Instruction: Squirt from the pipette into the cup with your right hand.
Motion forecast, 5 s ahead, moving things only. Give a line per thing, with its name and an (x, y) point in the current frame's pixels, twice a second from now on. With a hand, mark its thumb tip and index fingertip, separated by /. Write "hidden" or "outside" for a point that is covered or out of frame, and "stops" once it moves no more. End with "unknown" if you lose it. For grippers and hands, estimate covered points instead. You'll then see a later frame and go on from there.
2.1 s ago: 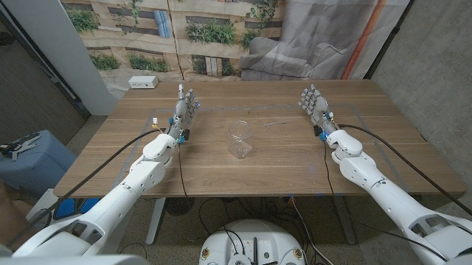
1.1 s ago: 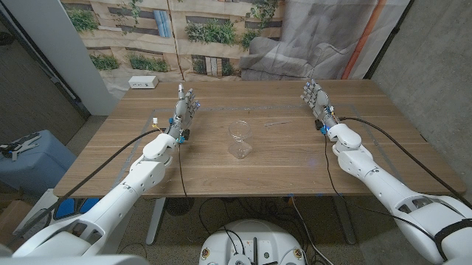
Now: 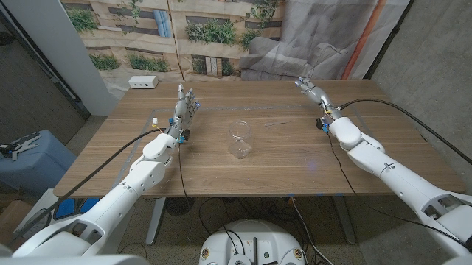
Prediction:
right hand: (296, 82)/(299, 78) (286, 86)/(291, 76) (277, 90)/(282, 76) (272, 96)/(274, 81) (271, 102)/(270, 88) (270, 109)/(268, 96) (269, 115)/(268, 103) (269, 120)/(268, 109) (268, 124)/(268, 113) (267, 127)/(267, 116) (267, 129)/(266, 118)

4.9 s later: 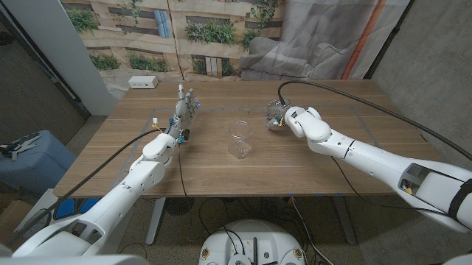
clear plastic pipette: (277, 124) (277, 124) (277, 124) (277, 124) (277, 124) (277, 124) (277, 124) (277, 121) (278, 118) (279, 115) (278, 112)
right hand: (267, 129)/(266, 118) (267, 129)/(266, 119) (267, 128)/(266, 120) (267, 126)/(265, 121) (267, 125)/(265, 122) (266, 124)/(265, 123) (265, 124)/(265, 122) (265, 121)/(265, 119) (266, 117)/(265, 115) (267, 113)/(266, 111) (268, 107)/(267, 105)

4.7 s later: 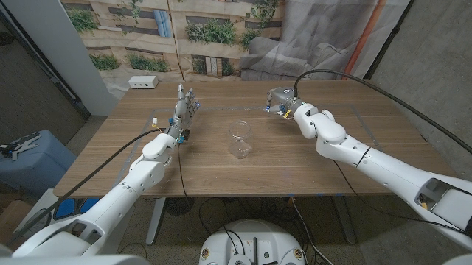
clear plastic pipette: (279, 114) (278, 111) (277, 108) (276, 105) (276, 101) (276, 97) (275, 93) (269, 93) (263, 95) (256, 96) (250, 99)
right hand: (268, 111)/(266, 109) (268, 105)/(267, 102) (268, 99)/(268, 96) (271, 94)/(269, 90) (274, 88)/(273, 84) (277, 83)/(276, 79) (278, 79)/(277, 76) (274, 79)/(273, 75) (267, 80)/(267, 76) (261, 82)/(261, 78) (254, 85)/(253, 81)

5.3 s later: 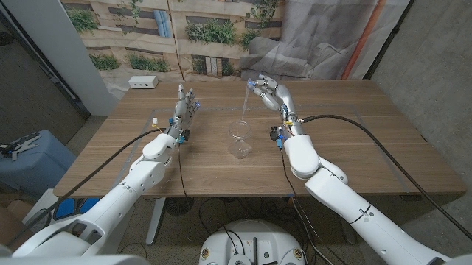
clear plastic pipette: (246, 102) (242, 105) (241, 110) (240, 114) (241, 117) (242, 121) (243, 124) (243, 126) stops
right hand: (249, 86)/(249, 82) (245, 90)/(245, 87) (242, 95)/(242, 91) (242, 99)/(243, 95) (243, 103)/(244, 99) (244, 107)/(244, 104) (244, 110)/(244, 107) (245, 112)/(245, 109) (245, 114)/(245, 111) stops

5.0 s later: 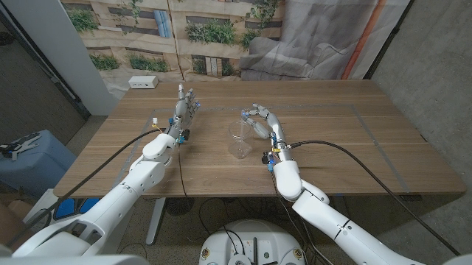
clear plastic pipette: (241, 130) (241, 130) (242, 131) (242, 132) (241, 132) (241, 131) (240, 130) (240, 128) (241, 124) (242, 119) (245, 114)
right hand: (243, 116)/(243, 113) (243, 117)/(243, 113) (243, 119)/(243, 115) (243, 119)/(244, 115) (243, 119)/(243, 115) (242, 118)/(243, 114) (242, 117)/(242, 113) (242, 116)/(242, 111) (244, 111)/(244, 107) (246, 105)/(246, 101) (249, 99)/(249, 96)

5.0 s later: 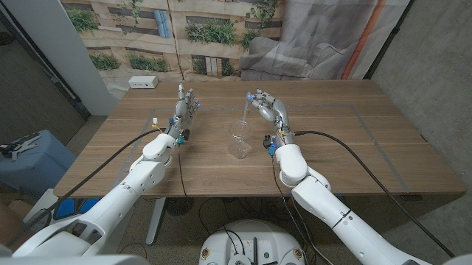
clear plastic pipette: (245, 114) (247, 107) (250, 98) (252, 91) (252, 87) (252, 87) (253, 88) (251, 93) (253, 96) stops
right hand: (249, 99)/(249, 96) (251, 91)/(251, 88) (254, 83)/(254, 79) (257, 75)/(256, 71) (256, 71)/(256, 68) (256, 72)/(256, 69) (257, 75)/(256, 71) (255, 79)/(255, 76) (256, 83)/(256, 80) stops

